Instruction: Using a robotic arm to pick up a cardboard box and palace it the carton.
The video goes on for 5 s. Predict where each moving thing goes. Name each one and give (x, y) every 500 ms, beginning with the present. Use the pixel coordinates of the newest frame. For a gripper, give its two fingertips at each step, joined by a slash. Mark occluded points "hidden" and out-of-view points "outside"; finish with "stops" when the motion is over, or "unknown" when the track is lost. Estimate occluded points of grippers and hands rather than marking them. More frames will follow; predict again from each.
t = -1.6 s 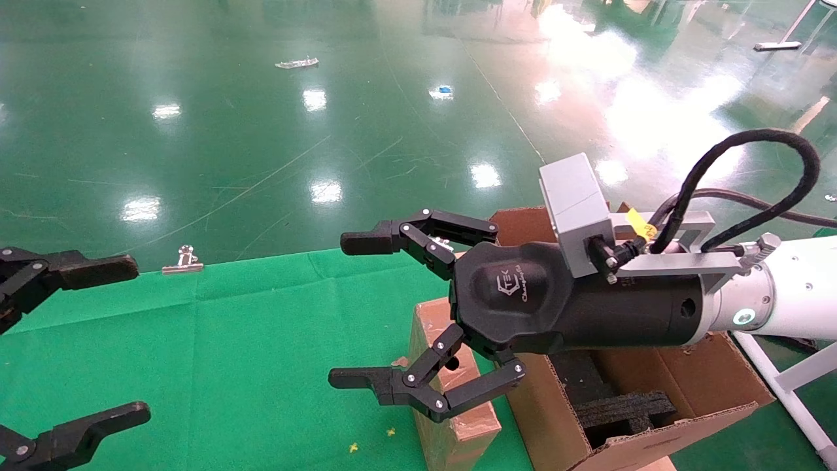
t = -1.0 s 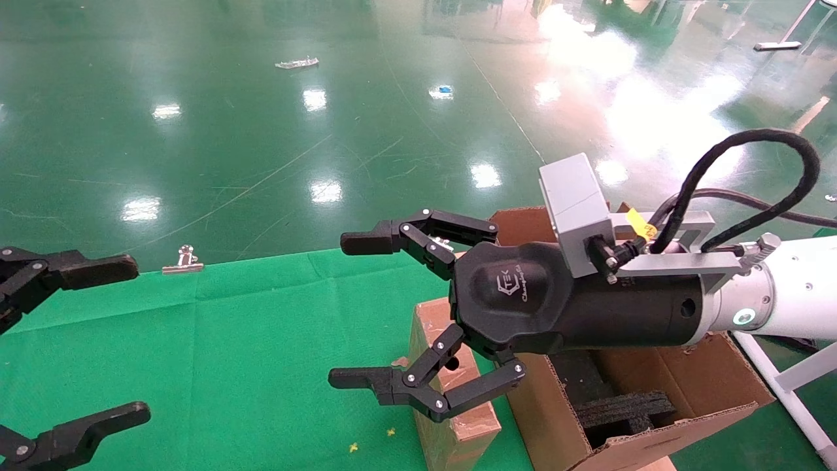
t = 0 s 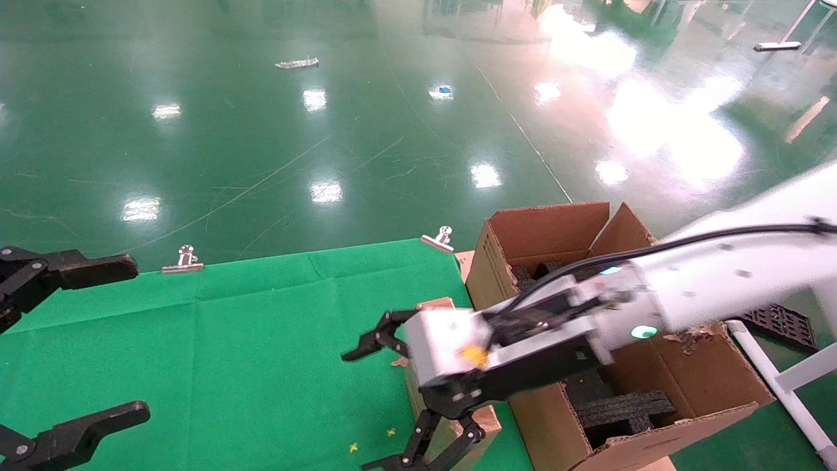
small cardboard box: (449, 390) (449, 390) (449, 390) (449, 390) (449, 390) (450, 390) (455, 390) (460, 364) (472, 242) (484, 119) (637, 187)
robot's left gripper: outside/(29, 330) outside/(29, 330) outside/(29, 330) outside/(29, 330) outside/(29, 330) outside/(29, 330) outside/(29, 330) (41, 470)/(35, 334) (61, 437)/(56, 350) (71, 404)/(69, 372) (72, 391)/(72, 384)
robot's right gripper: (366, 460)/(351, 372) (419, 400)/(396, 332) (470, 396)/(447, 331) (468, 401)/(455, 336) (461, 380)/(479, 330) (442, 402)/(464, 354) (451, 413)/(470, 362) (463, 417)/(478, 371) (465, 385)/(474, 359) (498, 194)/(505, 185) (630, 196)/(639, 191)

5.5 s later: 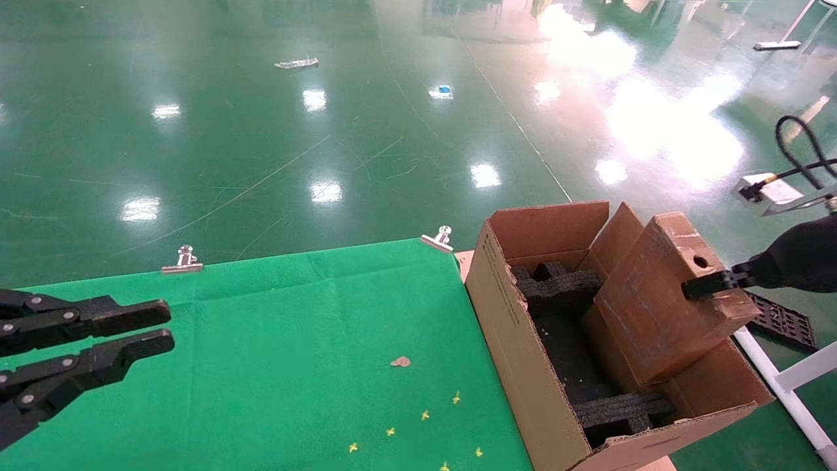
small cardboard box: (671, 302) (660, 316) (645, 325) (628, 334) (623, 335) (608, 366) stops
robot's left gripper: (72, 394)/(71, 381) (68, 417)/(65, 362) (51, 455)/(45, 340) outside/(30, 331) stops
robot's right gripper: (670, 286)/(679, 284) (671, 310)/(680, 307) (651, 325)/(659, 322) (625, 337)/(632, 334) (627, 334)/(635, 330) (627, 320)/(647, 312) (605, 204)/(638, 186) (611, 143)/(652, 115) (537, 174)/(569, 141) (452, 223)/(475, 181) (389, 280)/(404, 221)

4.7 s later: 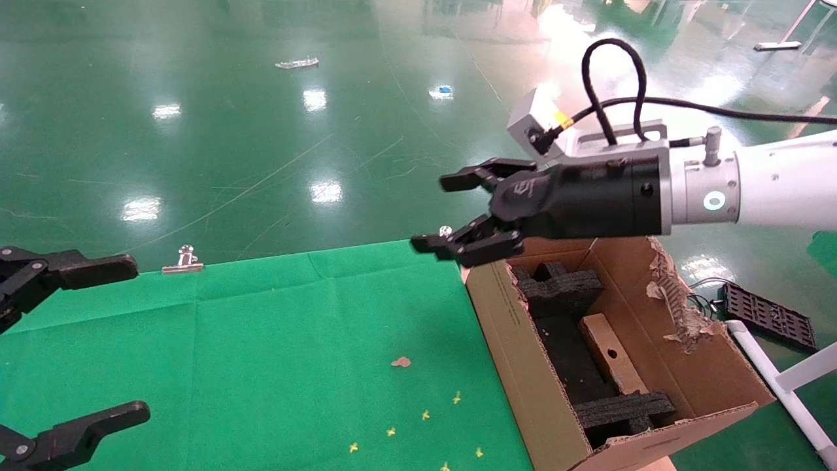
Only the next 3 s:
robot's right gripper: (424, 245)/(444, 197) (370, 307)/(383, 237) (349, 381)/(353, 275) (348, 388)/(351, 278) (349, 383)/(352, 276) stops

